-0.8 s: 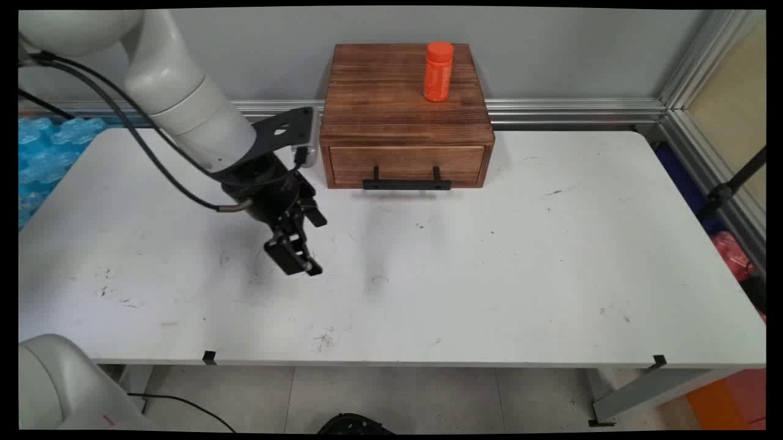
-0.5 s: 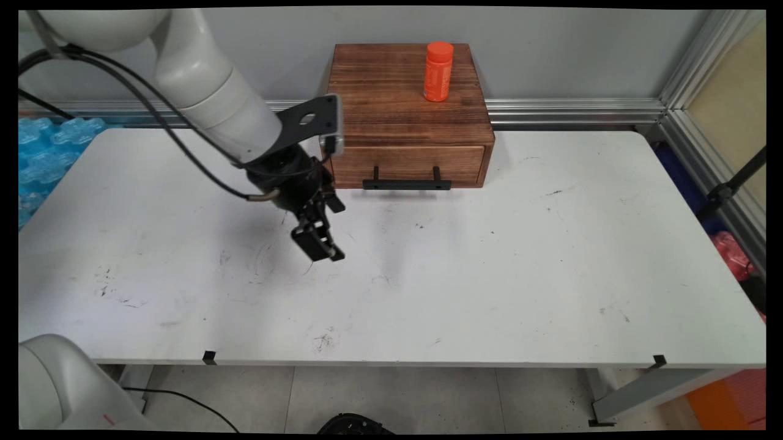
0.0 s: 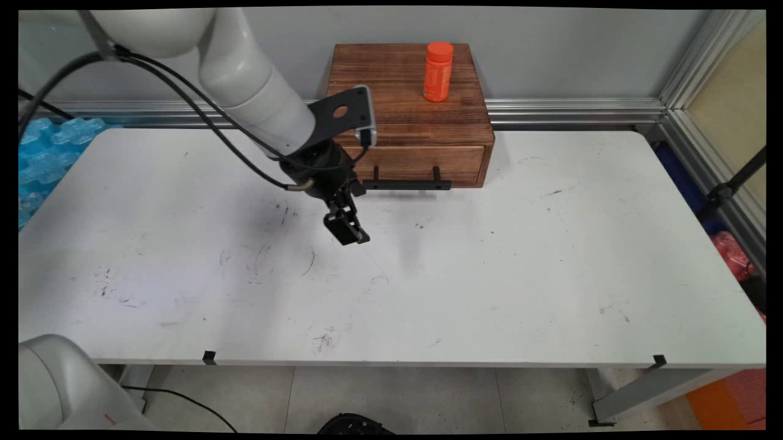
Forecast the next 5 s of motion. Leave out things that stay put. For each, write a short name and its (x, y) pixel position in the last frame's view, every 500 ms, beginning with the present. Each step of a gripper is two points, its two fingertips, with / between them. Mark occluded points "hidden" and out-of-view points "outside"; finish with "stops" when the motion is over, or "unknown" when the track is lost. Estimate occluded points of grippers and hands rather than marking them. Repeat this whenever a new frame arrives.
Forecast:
black gripper: (363, 240)/(361, 192) (377, 232)/(372, 184) (387, 223)/(381, 177) (396, 215)/(390, 171) (403, 209)/(396, 166) (408, 206)/(401, 165) (411, 208)/(404, 169) (411, 211)/(403, 174) (408, 216)/(401, 178) (405, 220)/(399, 182) (403, 227)/(397, 187)

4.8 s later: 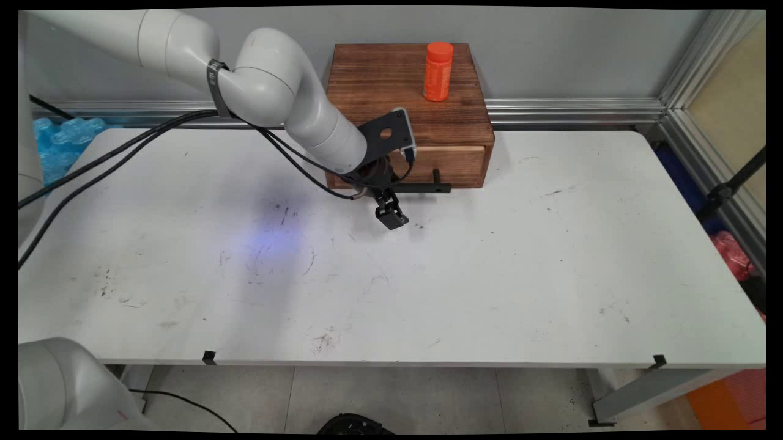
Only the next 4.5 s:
wooden drawer with black handle: (405, 126) (405, 132) (406, 138) (406, 145) (408, 153) (409, 164) (410, 176) (411, 190) (412, 205) (413, 218)
blue snack packet: hidden hidden hidden (432, 149) (433, 157) (434, 168) (436, 179) (438, 192) (440, 208) (442, 219)
orange snack bag: hidden hidden hidden hidden (385, 160) (385, 172) (385, 184) (385, 197) (385, 214) (385, 225)
black gripper: (404, 222)/(398, 183) (402, 233)/(396, 193) (399, 244)/(395, 202) (398, 255)/(394, 211) (397, 267)/(393, 221) (393, 286)/(390, 237) (394, 302)/(391, 252) (396, 324)/(394, 270) (395, 350)/(393, 292) (395, 369)/(393, 308)

